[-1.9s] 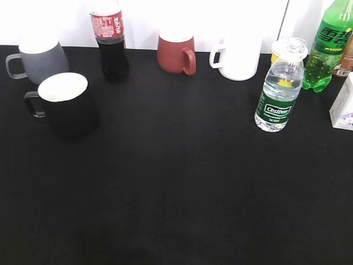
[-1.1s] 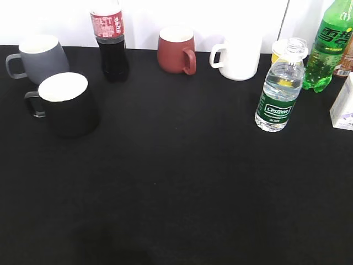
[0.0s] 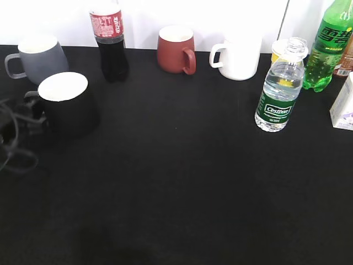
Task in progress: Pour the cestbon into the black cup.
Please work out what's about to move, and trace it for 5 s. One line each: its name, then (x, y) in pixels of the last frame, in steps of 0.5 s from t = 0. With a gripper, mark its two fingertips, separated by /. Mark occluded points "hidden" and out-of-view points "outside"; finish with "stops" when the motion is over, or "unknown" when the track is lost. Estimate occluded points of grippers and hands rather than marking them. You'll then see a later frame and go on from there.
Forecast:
black mug with white interior: (66, 104) (69, 100) (96, 89) (114, 85) (120, 90) (124, 94) (128, 99) (169, 102) (224, 102) (229, 105) (231, 110)
Cestbon water bottle: (280, 88) (280, 88) (280, 88) (280, 88) (280, 88) (280, 88) (281, 88) (293, 56) (312, 14) (315, 16) (311, 19)
robot's left gripper: (15, 104)/(38, 103) (38, 91)/(51, 92) (48, 67)/(50, 67) (99, 61)/(101, 62) (99, 64)/(101, 65) (99, 65)/(101, 65) (101, 66)/(103, 67) (151, 72)/(153, 73) (200, 63)/(202, 64) (208, 71)/(210, 73) (209, 72)/(211, 74)
robot's right gripper: outside outside outside outside (307, 96)/(343, 93) (269, 106)/(304, 102) (260, 93)/(284, 91) (266, 46)/(293, 30) (285, 27)/outside (290, 18)/outside (293, 15)/outside

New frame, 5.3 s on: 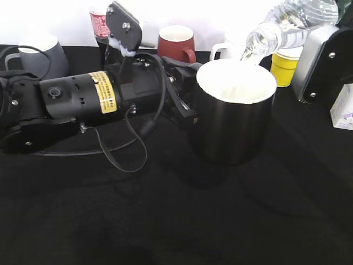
black mug with white interior: (231, 110) (207, 97) (175, 79) (141, 86) (115, 92) stops
Cestbon water bottle: (312, 18) (312, 26) (311, 36) (313, 37) (309, 43) (291, 66) (279, 79) (276, 81) stops
robot's left gripper: (209, 73)/(211, 74) (209, 75)/(210, 76) (158, 50)/(159, 51) (80, 58)/(82, 59) (92, 77)/(95, 78) (62, 79)/(77, 83) (33, 44)/(50, 50) (37, 96)/(53, 99) outside outside outside
robot's right gripper: (294, 13)/outside (293, 11)/outside (283, 32)/(312, 22) (282, 38)/(312, 28) (283, 38)/(312, 28) (266, 56)/(293, 48) (255, 89)/(279, 85) (272, 115)/(303, 110) outside outside outside

